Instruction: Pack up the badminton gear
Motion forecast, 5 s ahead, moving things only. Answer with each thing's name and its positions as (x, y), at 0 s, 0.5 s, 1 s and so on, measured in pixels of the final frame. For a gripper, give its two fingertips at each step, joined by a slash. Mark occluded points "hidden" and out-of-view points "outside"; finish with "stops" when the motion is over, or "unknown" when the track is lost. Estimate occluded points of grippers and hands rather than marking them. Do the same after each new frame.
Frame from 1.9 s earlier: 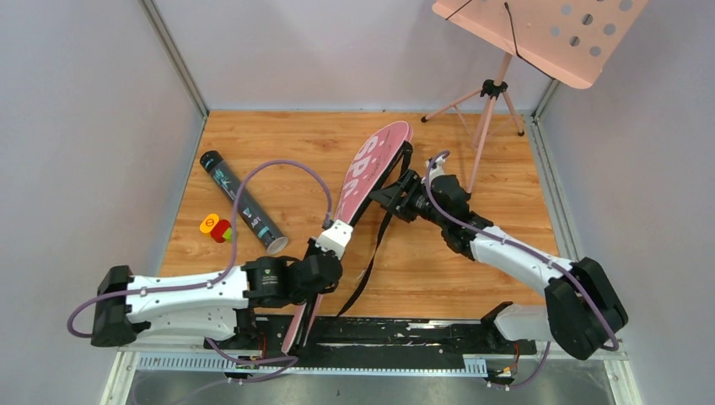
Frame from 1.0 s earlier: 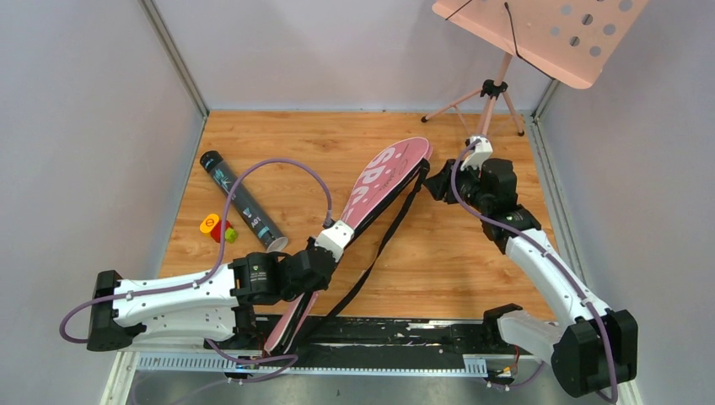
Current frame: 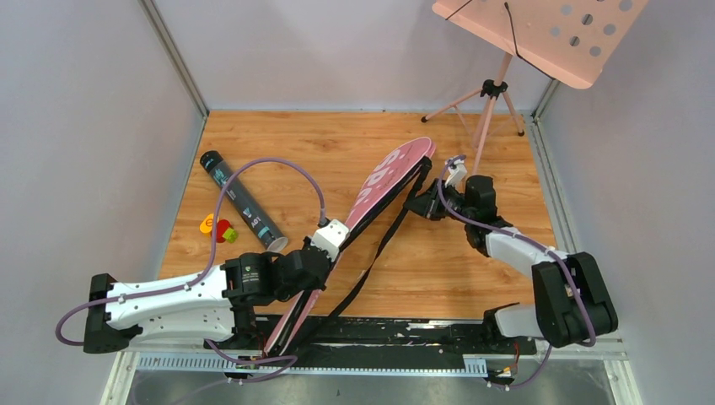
robot's right gripper: (404, 203)/(406, 203) (395, 187)/(398, 186) (369, 171)/(384, 174) (382, 188)/(402, 185) (412, 188)/(434, 180) (430, 192)/(447, 183) (426, 184)/(439, 173) (425, 174)/(436, 163) (428, 164)/(431, 161) stops

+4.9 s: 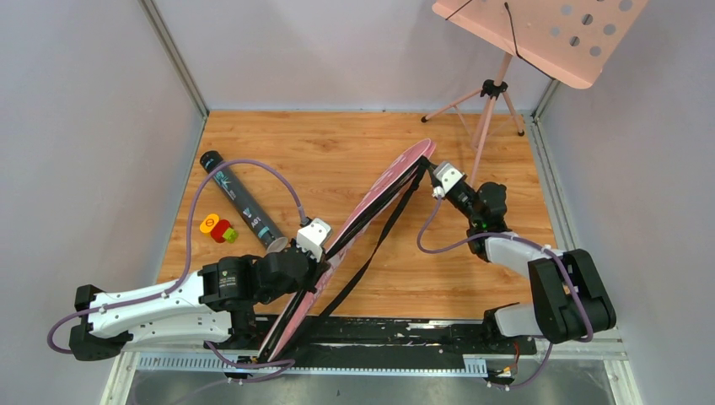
pink racket bag: (349, 235) (352, 230) (361, 219) (368, 208) (360, 204) (351, 196) (350, 188) (346, 164) stops
robot's left gripper: (329, 263)/(329, 263) (330, 261)/(330, 261) (338, 254)/(338, 254) (346, 244)/(346, 244) (327, 243)/(327, 243) (333, 227)/(352, 236) (326, 234)/(348, 255) (328, 265)/(348, 291) (327, 265)/(350, 291) (336, 270)/(358, 294) (339, 269)/(360, 289)
robot's right gripper: (425, 162)/(426, 161) (419, 167)/(420, 166) (384, 197)/(385, 196) (357, 231)/(357, 230) (338, 231)/(339, 229) (353, 219)/(353, 218) (359, 207)/(359, 206) (358, 177)/(359, 177) (360, 176)/(361, 176) stops

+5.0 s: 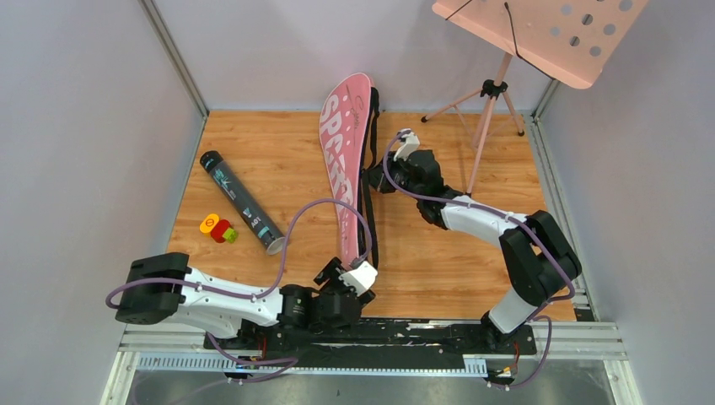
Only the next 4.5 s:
pink racket bag: (349, 163) (347, 154) (347, 151) (347, 147) (347, 147) (347, 149) (346, 155) (346, 190) stops
robot's left gripper: (339, 269)/(360, 289) (338, 269)/(345, 274) (335, 265)/(342, 270) (334, 255)/(342, 261) (334, 254)/(341, 260) (328, 256)/(335, 262) (322, 251)/(342, 266) (320, 246)/(350, 265) (307, 233)/(338, 247) (297, 229)/(327, 244)
robot's right gripper: (364, 173)/(365, 173) (363, 180)/(363, 180) (355, 210)/(356, 209) (345, 249)/(345, 248) (342, 268)/(342, 266) (337, 270)/(337, 269) (356, 285)/(369, 254) (372, 269)/(394, 243) (386, 233)/(419, 226) (411, 224)/(440, 222)

